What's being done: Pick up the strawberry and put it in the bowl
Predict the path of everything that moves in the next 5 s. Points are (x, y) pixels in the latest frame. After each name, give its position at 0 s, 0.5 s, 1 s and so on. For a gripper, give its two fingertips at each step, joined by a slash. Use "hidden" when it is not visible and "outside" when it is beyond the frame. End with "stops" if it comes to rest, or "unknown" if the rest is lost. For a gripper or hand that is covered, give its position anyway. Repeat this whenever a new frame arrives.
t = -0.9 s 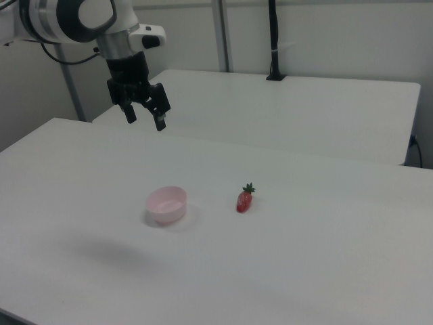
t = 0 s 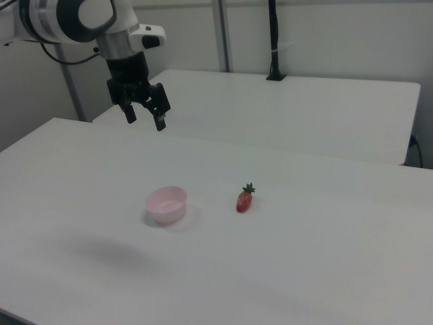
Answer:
red strawberry: (245, 200) (245, 200) (245, 200) (245, 200) (244, 199) (242, 197) (215, 193) (180, 189) (173, 195) (165, 201) (167, 204)
gripper: (161, 128)/(135, 122) (185, 139)/(152, 137) (238, 172)/(206, 171) (254, 196)/(226, 193) (256, 202)/(229, 197) (251, 204)/(233, 200) (242, 189)/(230, 187) (185, 194)/(172, 192) (172, 204)/(160, 201) (175, 198)/(159, 193) (176, 178)/(150, 170)

